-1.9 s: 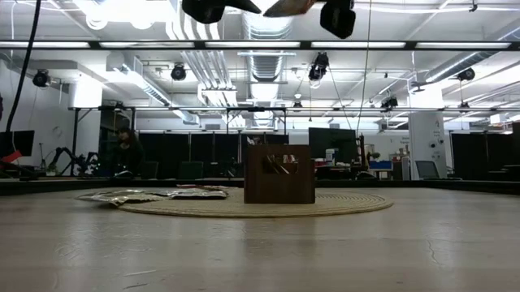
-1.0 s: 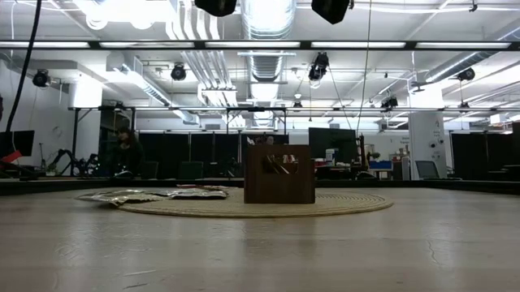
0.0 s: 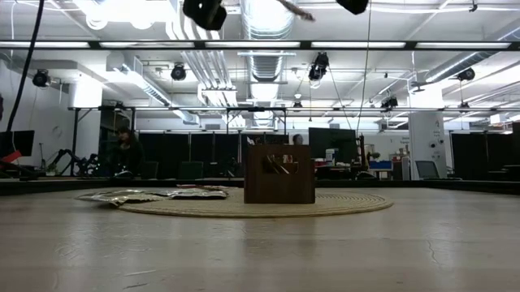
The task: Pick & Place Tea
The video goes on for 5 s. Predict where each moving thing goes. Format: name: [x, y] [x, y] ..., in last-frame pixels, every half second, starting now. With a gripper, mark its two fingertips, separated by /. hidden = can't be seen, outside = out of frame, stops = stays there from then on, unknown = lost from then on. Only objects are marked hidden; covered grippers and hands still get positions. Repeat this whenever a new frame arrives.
foil tea packet: [294, 8] [286, 74] [285, 116] [281, 129] [277, 143] [279, 146] [277, 148] [273, 150] [276, 150] [278, 151] [281, 151]
robot's left gripper: outside [272, 57]/[272, 57] [273, 101]/[273, 101] [269, 124]/[269, 124] [267, 120]/[267, 120] [270, 120]/[270, 120] [269, 127]/[269, 127] [261, 132]/[274, 126] [271, 127]/[287, 119] [273, 136]/[288, 128] [278, 120]/[293, 111]
robot's right gripper: outside outside/[351, 1] outside/[361, 14] [364, 12]/[363, 25] [364, 16]/[363, 28] [362, 16]/[362, 28] stops

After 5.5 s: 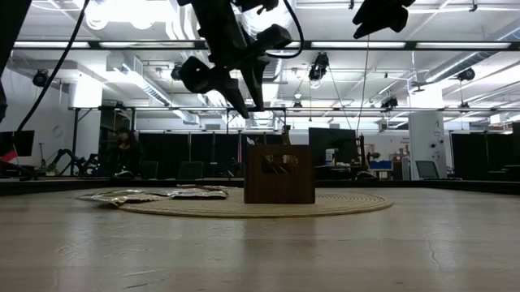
yellow and red tea packet: [197, 187] [197, 187] [197, 187] [197, 187] [197, 187] [197, 187] [197, 186] [199, 179] [210, 162] [238, 119] [271, 65]
robot's left gripper: [246, 114]/[258, 109] [224, 125]/[234, 123] [186, 163]/[194, 166] [185, 169]/[197, 171] [191, 176]/[204, 178] [200, 176]/[213, 177] [198, 186]/[211, 188] [203, 188]/[203, 188] [212, 173]/[212, 173] [240, 124]/[240, 124] [276, 57]/[276, 57]
robot's right gripper: [353, 25]/[355, 36] [353, 24]/[356, 37] [351, 25]/[357, 38] [351, 25]/[356, 38] [351, 25]/[356, 38] [349, 23]/[355, 37] [349, 23]/[354, 37] [348, 22]/[354, 36] [348, 22]/[354, 36] [341, 17]/[349, 33] [321, 19]/[331, 36]

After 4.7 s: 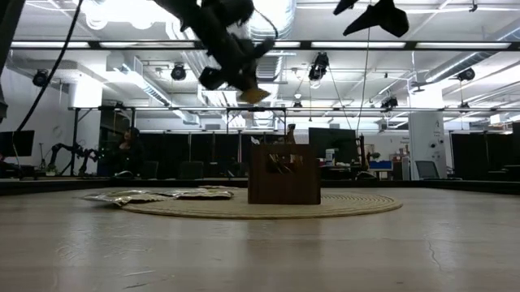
yellow and red tea packet: [253, 95] [279, 53] [290, 35] [295, 25] [299, 20] [302, 18] [307, 15] [314, 12] [330, 13] [353, 42] [334, 54]
robot's left gripper: [259, 94]/[259, 94] [286, 42]/[286, 42] [293, 31]/[293, 31] [300, 20]/[300, 20] [302, 15]/[302, 15] [300, 16]/[303, 11] [278, 24]/[291, 2] [280, 20]/outside [284, 6]/outside [284, 4]/outside [274, 14]/outside
robot's right gripper: [334, 16]/[343, 33] [311, 18]/[322, 35] [305, 16]/[317, 33] [304, 13]/[315, 31] [306, 17]/[312, 26] [309, 17]/[309, 17] [315, 12]/[315, 12] [315, 6]/[315, 6] outside [346, 24]/[346, 24] [332, 57]/[332, 57]

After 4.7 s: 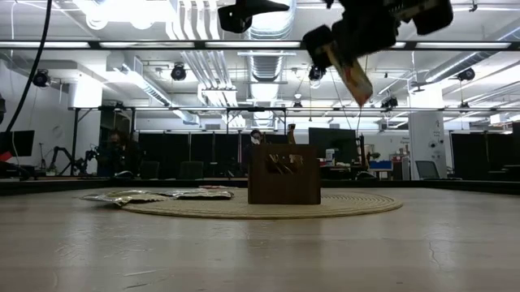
yellow and red tea packet: [349, 75] [325, 41] [305, 22] [302, 24] [297, 32] [297, 31] [292, 28] [292, 31] [294, 44] [300, 67] [305, 102]
robot's left gripper: [284, 4]/outside [265, 16]/outside [260, 19]/outside [265, 26]/outside [269, 37]/[282, 5] [270, 36]/[282, 8] [276, 30]/[280, 19] [278, 27]/[278, 27] [276, 30]/[276, 30] [296, 58]/[296, 58] [285, 90]/[285, 90]
robot's right gripper: [343, 56]/[343, 56] [321, 27]/[320, 27] [301, 11]/[301, 11] [299, 14]/[299, 14] [295, 21]/[294, 21] [293, 20]/[293, 20] [288, 12]/[288, 12] outside/[287, 3] outside outside outside

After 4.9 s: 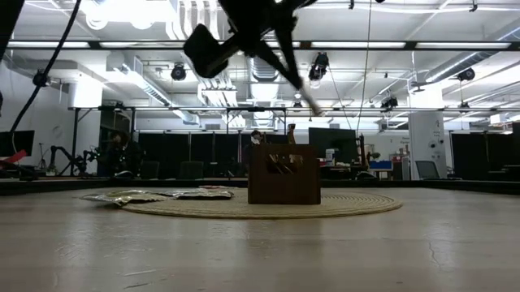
foil tea packet: [292, 150] [291, 152] [289, 153] [286, 160] [285, 161] [285, 162] stops
yellow and red tea packet: [307, 97] [296, 119] [287, 137] [286, 140] [287, 147] [285, 145] [281, 148] [275, 152] stops
robot's left gripper: [296, 84]/[296, 84] [295, 101]/[295, 101] [270, 121]/[270, 121] [276, 119]/[276, 119] [277, 127]/[277, 127] [280, 138]/[283, 137] [281, 126]/[303, 116] [259, 111]/[280, 104] [239, 108]/[259, 103] [223, 119]/[241, 114] [226, 139]/[235, 134]
robot's right gripper: outside outside outside outside outside outside outside outside outside/[359, 3] [355, 25]/[353, 29] [353, 29]/[351, 32]

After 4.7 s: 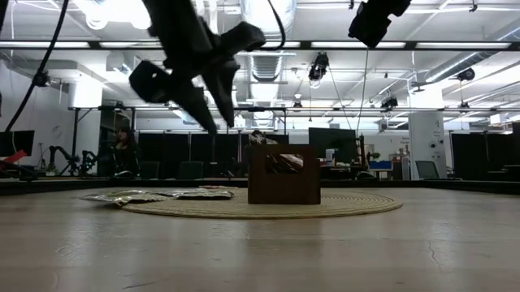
yellow and red tea packet: [272, 152] [272, 152] [272, 152] [272, 152] [279, 143] [283, 139] [282, 140] [281, 142] stops
robot's left gripper: [218, 130]/[232, 124] [231, 142]/[232, 141] [239, 139]/[239, 139] [245, 153]/[245, 153] [266, 141]/[266, 141] [274, 131]/[274, 131] stops
robot's right gripper: [354, 29]/[352, 33] [352, 28]/[350, 31] [350, 27]/[348, 30] [345, 23]/[344, 27] [344, 22]/[342, 26] [344, 22]/[342, 26] [349, 41]/[348, 44] [340, 72]/[340, 72] [333, 112]/[333, 112] [318, 132]/[318, 132] [301, 150]/[301, 150]

